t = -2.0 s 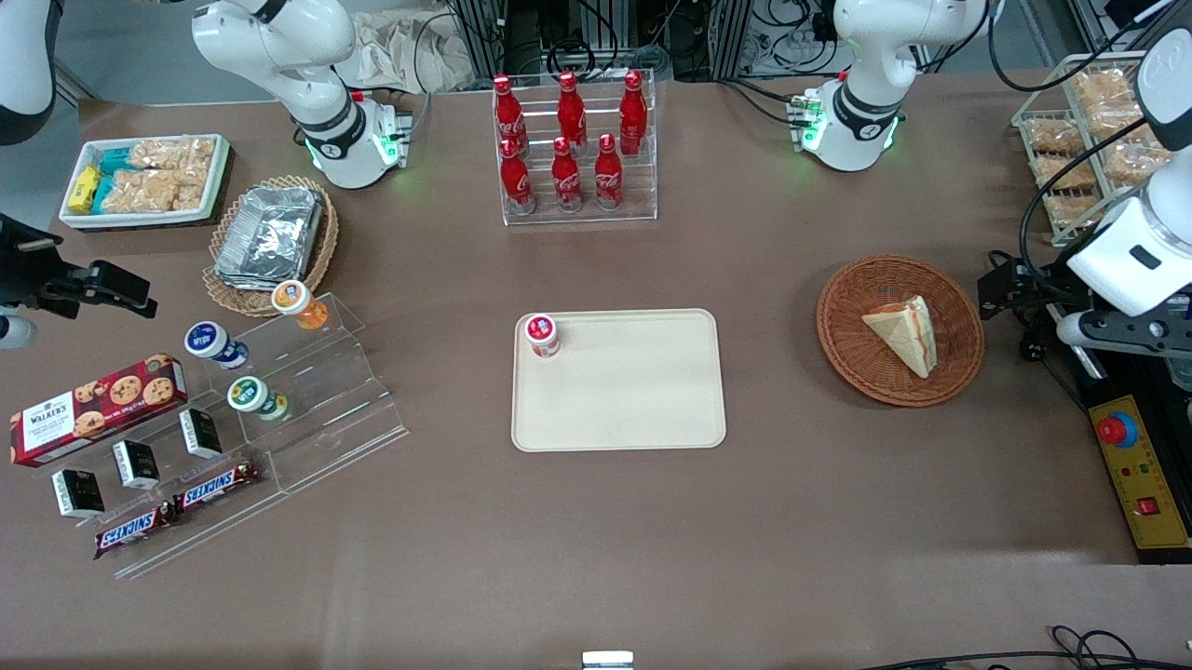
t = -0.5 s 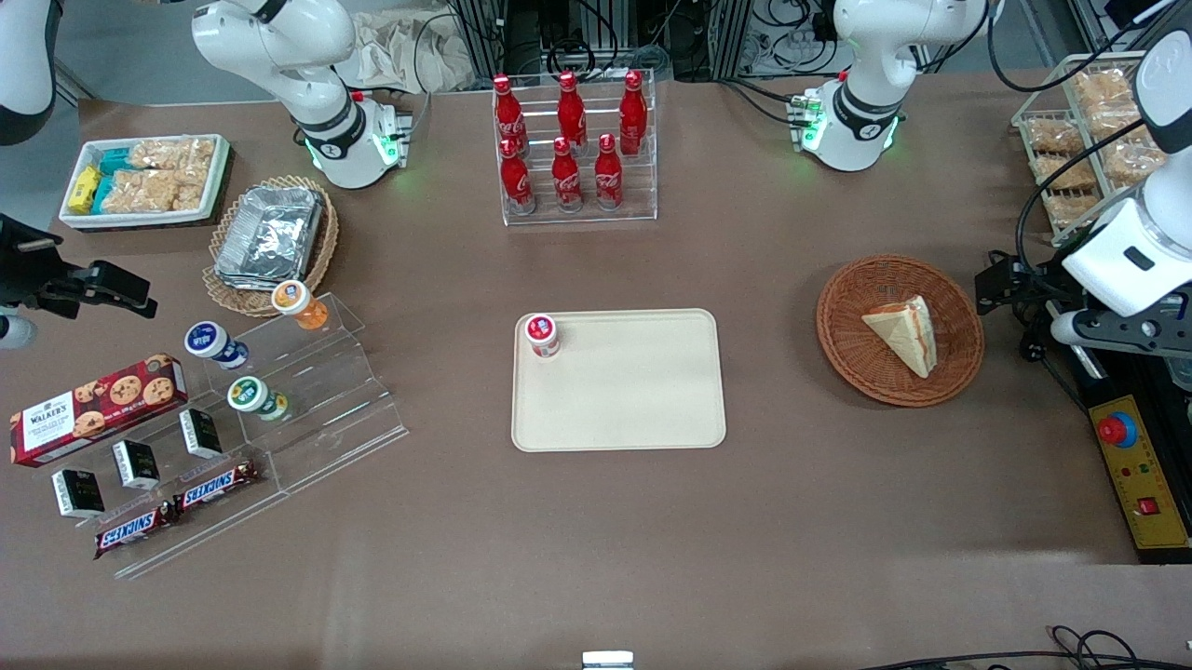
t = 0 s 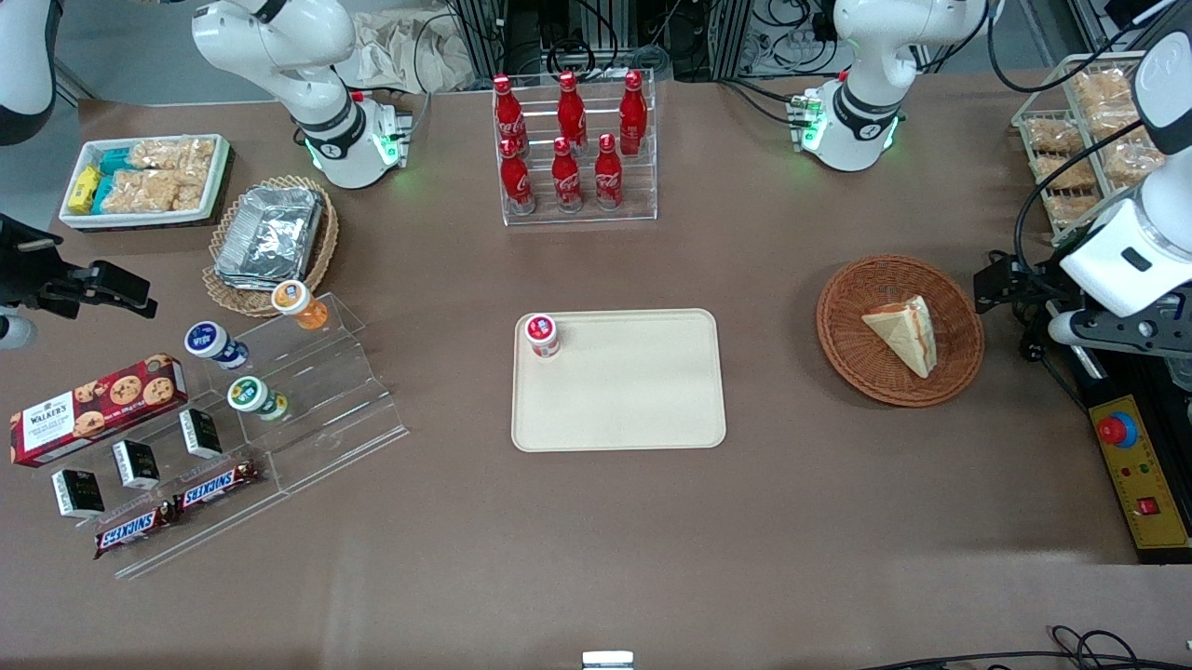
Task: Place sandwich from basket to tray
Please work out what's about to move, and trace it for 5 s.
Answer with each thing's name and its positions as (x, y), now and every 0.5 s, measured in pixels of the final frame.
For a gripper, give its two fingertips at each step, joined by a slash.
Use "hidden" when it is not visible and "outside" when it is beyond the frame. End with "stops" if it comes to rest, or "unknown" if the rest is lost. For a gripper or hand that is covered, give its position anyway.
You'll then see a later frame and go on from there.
triangular sandwich: (905, 333) (905, 333) (905, 333) (905, 333) (905, 333) (905, 333) (905, 333) (905, 333) (905, 334) (916, 330) (941, 324)
gripper: (978, 308)/(1054, 317) (974, 303)/(1050, 312) (973, 300)/(1048, 306) (960, 291)/(1028, 283) (927, 302)/(976, 276) (916, 312)/(956, 282) (907, 325)/(939, 291) (892, 329)/(921, 294) (891, 333)/(913, 307) (898, 331)/(910, 316) (939, 317)/(953, 300)

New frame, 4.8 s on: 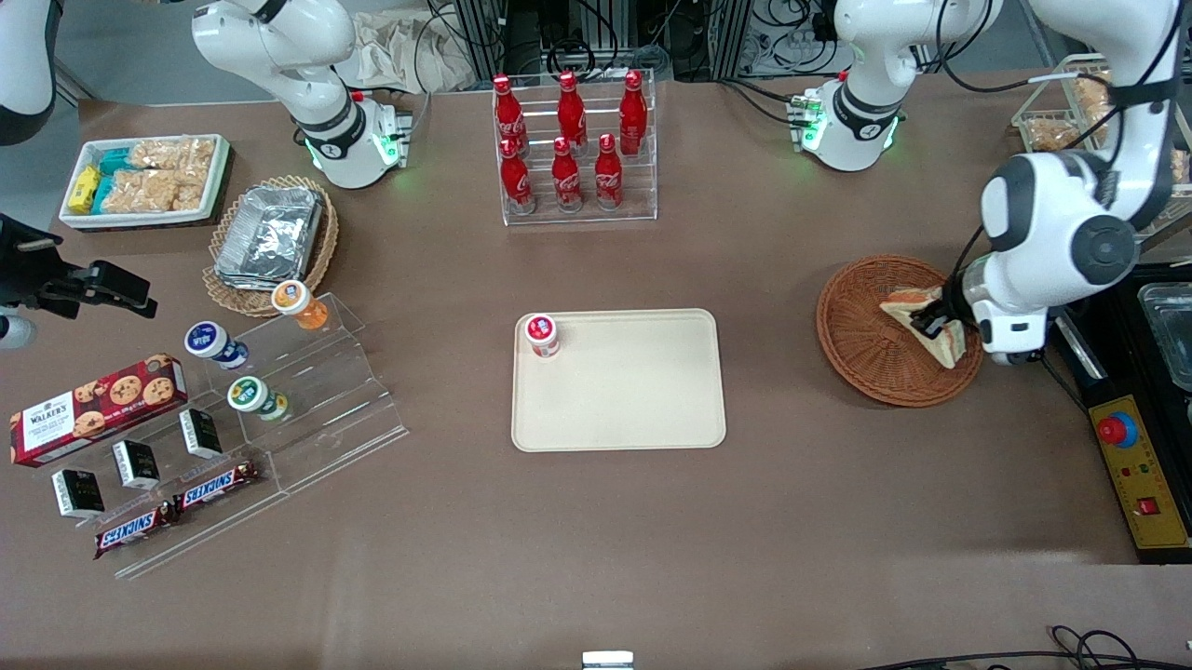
triangular sandwich: (929, 324) (957, 324) (874, 342) (790, 361) (736, 377) (718, 383) (702, 387) stops
gripper: (915, 321)/(928, 304) (943, 322)/(958, 303) (869, 319)/(891, 307) (770, 326)/(794, 321) (722, 350)/(744, 346) (694, 367)/(715, 363) (691, 369)/(713, 365) (680, 372)/(722, 365) (684, 375)/(736, 364) (721, 361)/(780, 347) (811, 370)/(874, 356)

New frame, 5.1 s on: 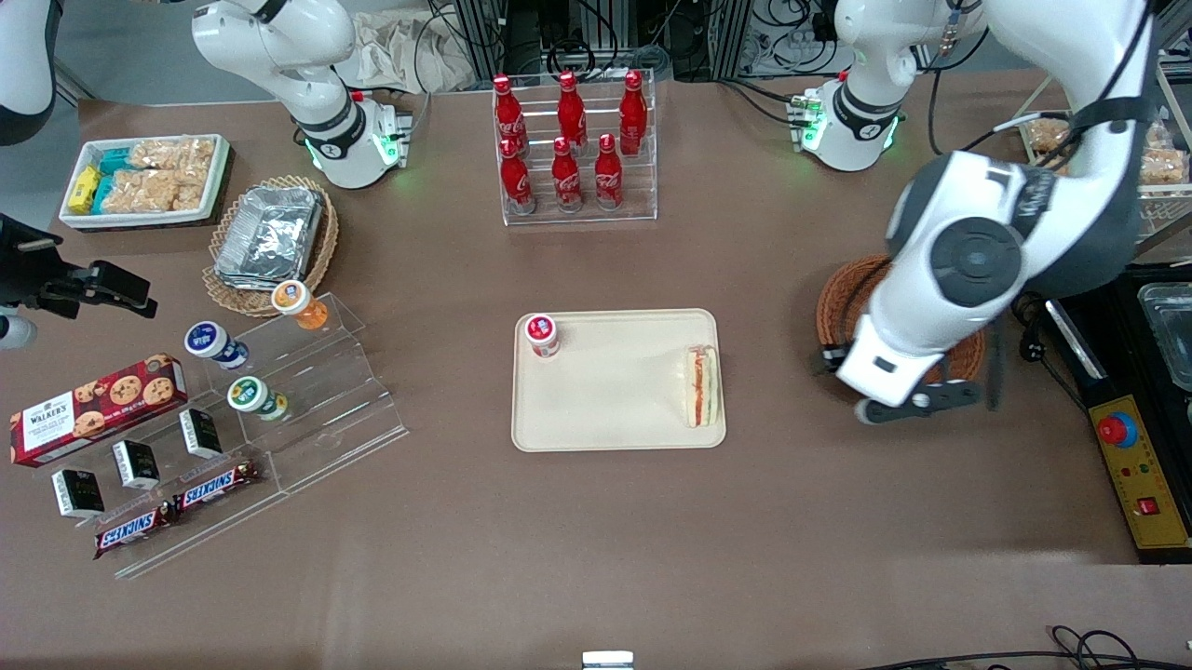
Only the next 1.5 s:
gripper: (828, 372)/(891, 358) (926, 364)/(993, 353) (1010, 344)/(1079, 342) (1049, 339)/(1121, 339)

